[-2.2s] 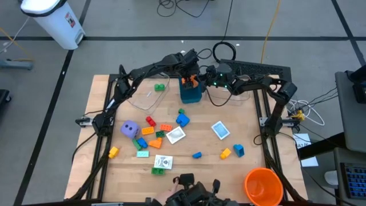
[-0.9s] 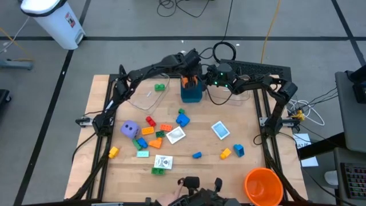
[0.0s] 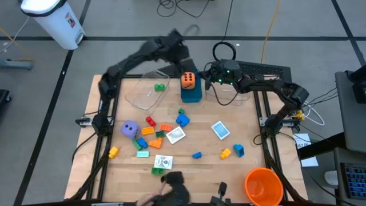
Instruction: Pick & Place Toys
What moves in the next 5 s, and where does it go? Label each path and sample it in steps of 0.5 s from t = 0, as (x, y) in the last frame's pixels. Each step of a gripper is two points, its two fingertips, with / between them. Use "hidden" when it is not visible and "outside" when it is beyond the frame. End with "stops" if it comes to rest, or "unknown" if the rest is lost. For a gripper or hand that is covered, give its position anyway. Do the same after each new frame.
robot's left gripper: (182, 55)/(185, 68) (177, 59)/(181, 69) (193, 77)/(195, 88) (200, 80)/(201, 94) (173, 81)/(176, 96) (163, 98)/(164, 112) (161, 97)/(164, 110) (159, 91)/(163, 105) (162, 98)/(163, 108) stops
robot's right gripper: (197, 73)/(197, 73) (208, 77)/(208, 77) (213, 81)/(213, 81) (214, 84)/(214, 84) stops

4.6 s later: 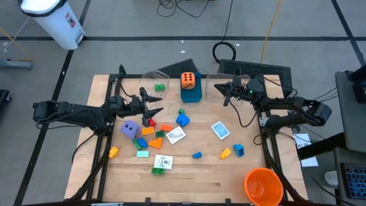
light blue card box: (220, 130) (220, 130) (220, 130) (220, 130) (220, 130) (220, 129) (219, 129) (219, 125) (218, 122) stops
robot's left gripper: (163, 99)/(164, 108) (162, 99)/(164, 107) (163, 100)/(164, 109) (163, 100)/(164, 108) (162, 98)/(164, 106) (162, 96)/(164, 105) (162, 96)/(164, 105) (158, 96)/(160, 105) (149, 105)/(150, 112) (146, 110)/(147, 117) (147, 109)/(148, 117)
robot's right gripper: (214, 85)/(214, 85) (214, 84)/(214, 84) (211, 93)/(211, 89) (202, 113)/(202, 103) (213, 125)/(216, 116) (219, 131)/(224, 125) (223, 130)/(228, 124) (224, 126)/(228, 119) (221, 122)/(226, 115) (217, 118)/(221, 111) (210, 120)/(216, 112)

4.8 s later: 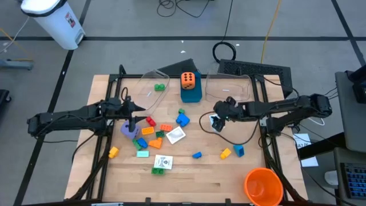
robot's right gripper: (211, 117)/(216, 109) (210, 125)/(215, 118) (214, 122)/(222, 118) (213, 125)/(220, 121) (225, 124)/(232, 120) (225, 124)/(232, 118) (223, 118)/(231, 113) (222, 119)/(229, 113) (219, 122)/(230, 114) (218, 122)/(229, 114) (218, 127)/(229, 119)

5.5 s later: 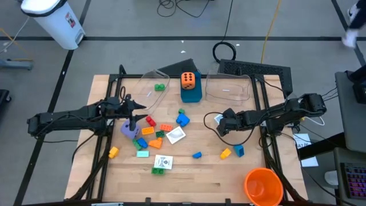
light blue card box: (223, 121) (223, 121) (221, 120) (217, 120) (209, 116) (202, 111) (200, 105) (202, 103) stops
robot's left gripper: (147, 108)/(148, 115) (147, 107)/(148, 115) (147, 107)/(148, 115) (147, 107)/(149, 114) (149, 103)/(150, 110) (156, 101)/(158, 108) (172, 93)/(174, 99) (188, 93)/(190, 97) (194, 95)/(197, 99) stops
robot's right gripper: (220, 127)/(231, 120) (222, 127)/(233, 121) (223, 127)/(231, 121) (217, 127)/(224, 120) (206, 124)/(212, 116) (200, 118)/(205, 109) (199, 113)/(204, 103) (201, 109)/(207, 99) (202, 107)/(208, 97) stops

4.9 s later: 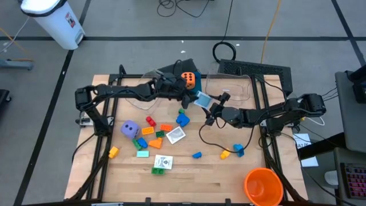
light blue card box: (202, 100) (202, 100) (202, 99) (200, 99) (200, 105) (202, 108) (201, 108) (201, 105) (205, 90) (213, 77) (215, 81)
robot's left gripper: (196, 93)/(198, 98) (195, 94)/(198, 98) (196, 95)/(197, 97) (195, 95)/(196, 97) (197, 101)/(197, 104) (198, 105)/(198, 108) (198, 105)/(198, 107) (195, 96)/(195, 103) (175, 81)/(177, 93) (179, 100)/(178, 110) (177, 104)/(177, 114)
robot's right gripper: (202, 106)/(208, 96) (201, 106)/(208, 96) (201, 106)/(207, 96) (202, 106)/(209, 94) (205, 109)/(208, 96) (203, 111)/(205, 101) (204, 108)/(204, 105) (204, 106)/(205, 104) (209, 90)/(210, 88) (216, 77)/(217, 75) (215, 81)/(216, 79)

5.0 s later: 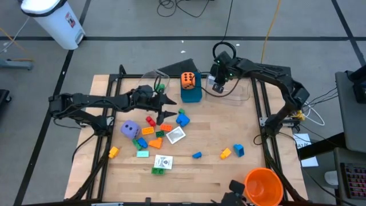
robot's left gripper: (177, 104)/(177, 114) (177, 104)/(177, 114) (177, 104)/(177, 114) (177, 104)/(177, 114) (177, 104)/(177, 114) (177, 104)/(177, 114) (177, 104)/(177, 114) (177, 103)/(177, 113) (171, 99)/(171, 110) (161, 106)/(161, 116) (170, 119)/(170, 129)
robot's right gripper: (215, 81)/(216, 79) (215, 79)/(216, 77) (215, 82)/(215, 80) (214, 82)/(215, 80) (215, 81)/(216, 79) (214, 81)/(216, 77) (215, 80)/(216, 77) (211, 72)/(214, 68) (204, 81)/(207, 78) (196, 102)/(198, 98) (197, 116)/(198, 112)

